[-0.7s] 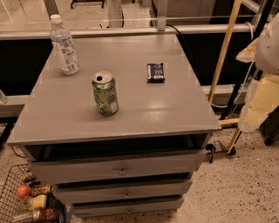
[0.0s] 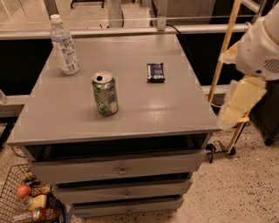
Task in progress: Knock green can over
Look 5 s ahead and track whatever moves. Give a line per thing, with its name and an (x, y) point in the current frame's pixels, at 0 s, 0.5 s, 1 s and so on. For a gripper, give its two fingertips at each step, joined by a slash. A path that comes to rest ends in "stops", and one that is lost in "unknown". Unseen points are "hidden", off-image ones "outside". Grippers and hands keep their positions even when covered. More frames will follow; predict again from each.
green can: (105, 94) (105, 94) (105, 94) (105, 94) (105, 94) (105, 94) (105, 94) (105, 94) (106, 91) (109, 85) (112, 83)
robot gripper: (222, 127)/(219, 59) (201, 125)/(204, 61) (178, 122)/(185, 62) (154, 118)/(164, 64) (128, 112)/(143, 63) (109, 107)/(125, 64) (102, 101)/(115, 69) (96, 96)/(105, 73) (95, 92)/(103, 72) (97, 87)/(105, 67) (103, 88)/(103, 68)

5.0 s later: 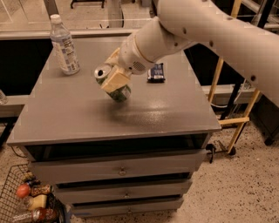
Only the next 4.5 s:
green can: (112, 83) (112, 91) (110, 97) (108, 99) (107, 100) (107, 101) (109, 109) (109, 114) (105, 110) (108, 114)
robot gripper: (103, 88)/(103, 68) (105, 101)/(98, 79) (104, 111)/(94, 86) (104, 114)/(92, 89) (103, 116)/(90, 90) (104, 118)/(89, 90) (109, 123)/(85, 84) (114, 127)/(82, 78) (115, 126)/(84, 77) (125, 127)/(94, 75)

